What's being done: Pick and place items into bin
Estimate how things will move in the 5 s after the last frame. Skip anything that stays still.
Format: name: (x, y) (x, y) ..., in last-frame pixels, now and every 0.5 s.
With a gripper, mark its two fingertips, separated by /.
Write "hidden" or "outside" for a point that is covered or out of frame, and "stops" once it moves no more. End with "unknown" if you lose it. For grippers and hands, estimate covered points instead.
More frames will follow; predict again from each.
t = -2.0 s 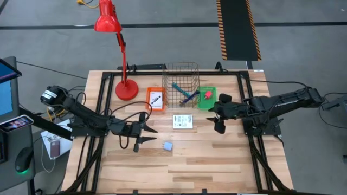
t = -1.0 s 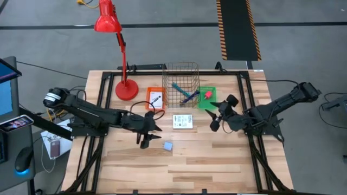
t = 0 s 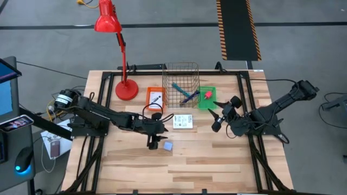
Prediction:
robot's left gripper: (168, 132)/(168, 137) (168, 135)/(167, 140) (166, 134)/(165, 142) (167, 132)/(166, 140) (170, 140)/(168, 147) (169, 141)/(167, 148) (169, 144)/(166, 151) (169, 142)/(167, 149) (169, 141)/(167, 148) (168, 146)/(166, 153) (168, 147)/(165, 154)

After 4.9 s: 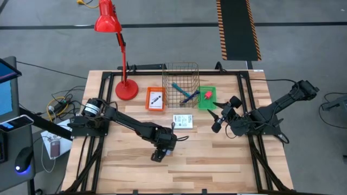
light blue charger plug: (168, 151) (168, 151) (169, 150) hidden hidden hidden (186, 109) (187, 106) stops
robot's left gripper: (168, 146)/(165, 153) (168, 148)/(166, 155) (170, 147)/(168, 153) (174, 137)/(172, 143) (177, 126)/(174, 132) (182, 111)/(179, 117) (186, 104)/(184, 110) stops
robot's right gripper: (208, 109)/(213, 103) (208, 109)/(213, 103) (208, 109)/(213, 102) (207, 110)/(212, 103) (205, 109)/(210, 104) (202, 115)/(205, 108) (200, 110)/(203, 103) (197, 106)/(198, 99) (187, 111)/(188, 103) (181, 109)/(182, 101) (181, 108)/(181, 104)

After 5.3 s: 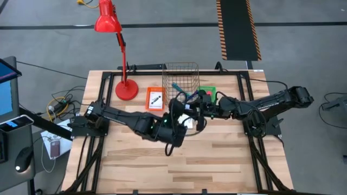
light blue charger plug: (187, 106) hidden hidden hidden hidden hidden hidden hidden (204, 102) stops
robot's left gripper: (184, 105)/(181, 112) (170, 100)/(169, 108) (149, 94)/(150, 104) (144, 95)/(145, 104) (139, 97)/(142, 106) (139, 99)/(142, 107) (139, 99)/(142, 107) (140, 105)/(141, 113) (141, 107)/(142, 115) (142, 103)/(145, 110) (142, 104)/(145, 111)
robot's right gripper: (181, 109)/(181, 105) (185, 99)/(186, 95) (205, 87)/(208, 84) (208, 92)/(210, 89) (206, 96)/(209, 94) (205, 98)/(211, 92) (204, 99)/(211, 93) (201, 106)/(206, 98) (193, 127)/(195, 119) (189, 120)/(189, 119) (189, 120)/(189, 120)

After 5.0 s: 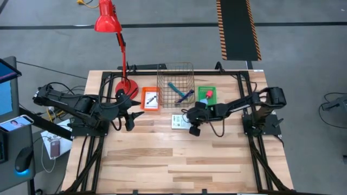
hard drive with white label: (182, 122) (184, 128) (185, 139) (185, 146) stops
robot's left gripper: (142, 104)/(145, 111) (142, 104)/(145, 111) (148, 111)/(150, 118) (163, 127)/(164, 135) (167, 134)/(168, 142) (166, 133)/(166, 140) (171, 137)/(168, 143) (175, 135)/(171, 139) (176, 137)/(171, 139) stops
robot's right gripper: (189, 120)/(189, 120) (191, 127)/(191, 127) (193, 143)/(193, 143) stops

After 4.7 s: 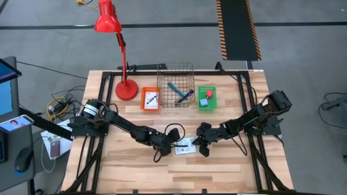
hard drive with white label: (185, 146) (186, 145) (186, 145) (186, 145) (187, 145) (183, 137) (180, 129) (157, 110) (148, 101) stops
robot's left gripper: (177, 139)/(172, 142) (177, 139)/(172, 142) (178, 142)/(173, 144) (182, 145)/(177, 145) (184, 145)/(181, 146) (183, 144)/(182, 145) (178, 133)/(178, 133) (154, 108)/(154, 109) (142, 103)/(142, 104) (146, 105)/(146, 106) (149, 105)/(149, 106)
robot's right gripper: (194, 143)/(194, 143) (195, 142)/(195, 142) (195, 142)/(195, 142) (195, 142)/(195, 142) (195, 142)/(195, 142) (197, 144)/(197, 144) (199, 135)/(199, 135) (204, 128)/(204, 128) stops

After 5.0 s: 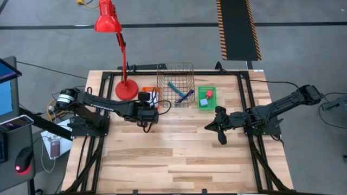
robot's left gripper: (149, 105)/(149, 106) (149, 103)/(149, 108) (149, 102)/(148, 108) (147, 86)/(147, 91) (150, 86)/(151, 90) (151, 102)/(153, 108) (139, 103)/(141, 110) (141, 111)/(142, 117) (141, 113)/(142, 119) stops
robot's right gripper: (205, 128)/(205, 128) (205, 128)/(205, 128) (205, 128)/(205, 128) (205, 128)/(205, 128) (205, 128)/(205, 128) (204, 126)/(204, 126) (219, 115)/(219, 115) (224, 115)/(224, 115) (224, 112)/(224, 112) (222, 108)/(222, 108) (219, 109)/(219, 109)

